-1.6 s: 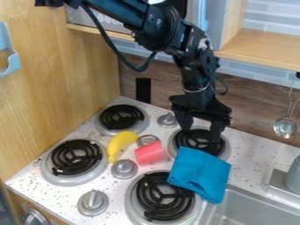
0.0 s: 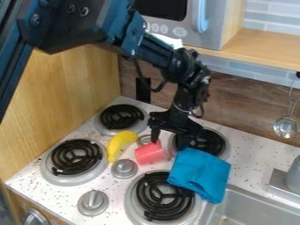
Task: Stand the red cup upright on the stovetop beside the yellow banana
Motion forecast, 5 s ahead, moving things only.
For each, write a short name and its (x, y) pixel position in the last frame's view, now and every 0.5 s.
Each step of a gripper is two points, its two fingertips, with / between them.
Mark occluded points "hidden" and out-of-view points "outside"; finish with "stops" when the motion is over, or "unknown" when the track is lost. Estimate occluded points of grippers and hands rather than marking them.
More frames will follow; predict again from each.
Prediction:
red cup: (150, 153) (150, 153) (149, 154) (147, 153) (143, 141) (140, 131) (139, 137) (138, 144) (141, 147) (145, 149) (147, 150)
robot gripper: (154, 143)/(181, 151) (145, 146)/(171, 154) (141, 148)/(164, 154) (144, 149)/(158, 151) (136, 138)/(145, 138) (127, 129)/(133, 126) (126, 135)/(132, 133) (125, 142)/(131, 140) (126, 144)/(137, 142) (127, 146)/(144, 143) (127, 147)/(149, 143)

